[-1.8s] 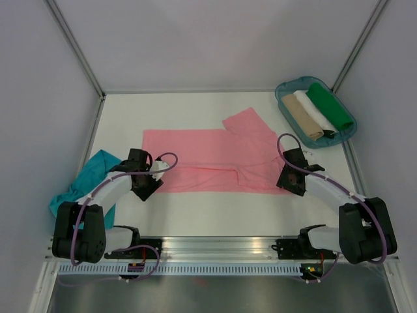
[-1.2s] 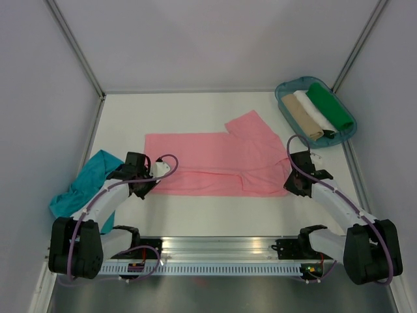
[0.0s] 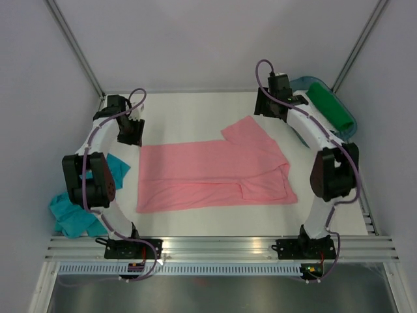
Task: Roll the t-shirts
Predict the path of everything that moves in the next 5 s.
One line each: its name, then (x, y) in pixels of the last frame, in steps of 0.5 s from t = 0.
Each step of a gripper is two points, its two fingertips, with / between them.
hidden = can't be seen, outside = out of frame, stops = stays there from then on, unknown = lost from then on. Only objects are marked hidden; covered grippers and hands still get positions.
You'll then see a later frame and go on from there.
pink t-shirt: (220, 170) (220, 170) (220, 170) (220, 171) (216, 176) (216, 181) stops
robot's left gripper: (133, 143)/(141, 145) (137, 147)/(145, 147) (143, 149)/(145, 149) (144, 150)/(144, 150) (142, 153)/(142, 153) (142, 160)/(142, 160) (142, 164)/(142, 164) (141, 171)/(143, 173) (136, 167)/(140, 171) (143, 171)/(147, 174) (158, 160)/(162, 165)
robot's right gripper: (257, 111)/(270, 113) (246, 118)/(258, 118) (249, 119)/(249, 119) (254, 126)/(254, 126) (269, 137)/(269, 137) (277, 157)/(277, 157) (278, 163)/(278, 163) (276, 174)/(283, 175) (261, 152)/(269, 152) (233, 166)/(236, 166) (235, 158)/(241, 157)

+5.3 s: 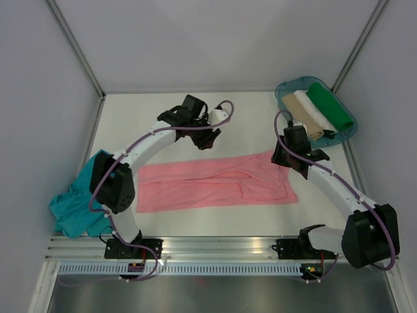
robot's left gripper: (209, 141)/(212, 147) (253, 157)/(256, 162) (250, 161)/(252, 164) (249, 162)/(252, 166) (250, 164)/(250, 164) (250, 164)/(250, 164) (250, 165)/(250, 165) (247, 167)/(247, 167) (242, 175)/(242, 175) (243, 170)/(243, 170) (241, 166)/(241, 166)
robot's right gripper: (271, 158)/(276, 160) (279, 180)/(283, 182) (276, 180)/(280, 182) (276, 181)/(279, 182) (278, 183)/(278, 183) (280, 182)/(280, 182) (282, 181)/(282, 181) (279, 182)/(279, 182) (276, 184)/(276, 184) (278, 170)/(278, 170) (277, 163)/(277, 163)

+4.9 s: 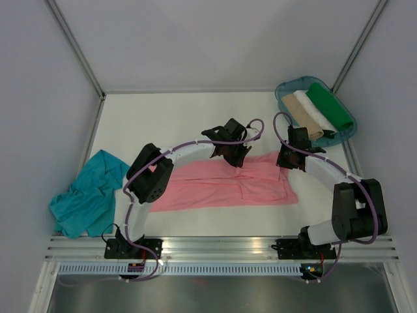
pink t-shirt: (218, 183) (218, 183) (218, 183) (218, 183) (218, 182) (217, 181) (211, 173) (200, 159) (197, 155) stops
robot's left gripper: (242, 166)/(242, 166) (238, 165)/(240, 167) (238, 160)/(240, 162) (236, 174)/(236, 174) (233, 172)/(234, 174) (178, 161)/(181, 163) (154, 163)/(158, 165) (152, 177)/(155, 178) (154, 184)/(157, 186) (150, 180)/(154, 182) (145, 188)/(149, 190)
robot's right gripper: (278, 164)/(278, 164) (275, 164)/(279, 165) (273, 162)/(273, 162) (272, 176)/(272, 176) (278, 173)/(278, 173) (283, 193)/(283, 193) (273, 161)/(273, 161) (243, 114)/(243, 114) (235, 101)/(237, 102) (204, 177)/(211, 170) (186, 224)/(187, 210)

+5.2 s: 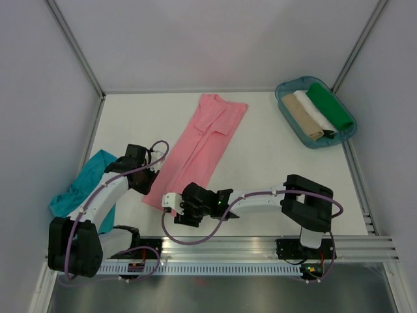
pink t-shirt: (197, 155) (203, 157) (207, 158) (209, 160) (211, 163) (211, 163) (211, 163) (211, 163) (211, 161) (212, 156) (212, 156)
robot's left gripper: (145, 188)/(149, 191) (149, 189)/(153, 191) (171, 190)/(173, 196) (177, 209)/(175, 220) (180, 209)/(176, 221) (181, 216)/(176, 227) (180, 218)/(175, 228) (180, 218)/(179, 219) (183, 210)/(183, 210) (180, 201)/(180, 201) (180, 200)/(180, 200)
robot's right gripper: (183, 222)/(184, 210) (201, 218)/(201, 218) (219, 210)/(219, 210) (226, 222)/(226, 222) (220, 216)/(224, 207) (226, 231)/(225, 220) (230, 232)/(228, 224) (229, 224)/(229, 224) (227, 214)/(227, 214) (230, 204)/(230, 204) (229, 198)/(229, 198)

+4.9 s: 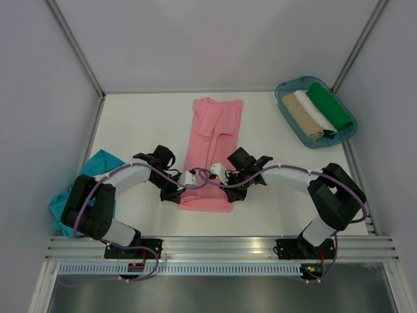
robot's left gripper: (180, 202)/(180, 202) (181, 199)/(181, 199) (180, 194)/(180, 196) (176, 180)/(177, 182) (175, 182)/(177, 190) (180, 206)/(178, 215) (180, 202)/(178, 211) (182, 197)/(181, 204) (181, 195)/(180, 204) (183, 199)/(181, 208) (180, 207)/(180, 207)
robot's right gripper: (229, 201)/(229, 201) (229, 189)/(229, 188) (221, 203)/(221, 203) (222, 199)/(222, 199) (222, 190)/(223, 189) (224, 197)/(224, 194) (225, 215)/(225, 210) (226, 214)/(226, 210) (225, 211)/(225, 211) (226, 209)/(226, 209) (225, 212)/(225, 212)

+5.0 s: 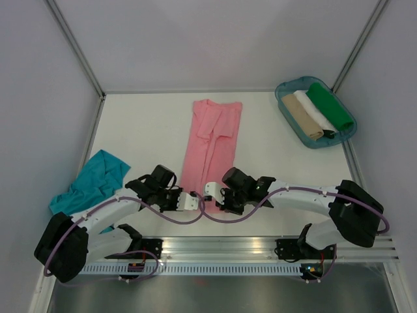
pink t-shirt: (210, 157) (209, 159) (208, 161) (207, 162) (207, 162) (207, 162) (207, 163) (206, 164) (206, 165) stops
robot's left gripper: (180, 206)/(180, 206) (176, 215)/(176, 215) (177, 200)/(177, 200) (178, 199)/(178, 199) (178, 185)/(179, 191) (173, 198)/(173, 208) (175, 202)/(174, 212) (178, 202)/(178, 202) (176, 215)/(176, 215) (173, 212)/(173, 212) (175, 204)/(175, 204)
robot's right gripper: (225, 212)/(225, 212) (227, 212)/(227, 212) (227, 205)/(227, 205) (229, 196)/(230, 194) (223, 210)/(223, 203) (224, 218)/(223, 211) (225, 217)/(224, 211) (225, 214)/(225, 214) (225, 215)/(225, 215) (225, 208)/(225, 208) (225, 198)/(225, 198)

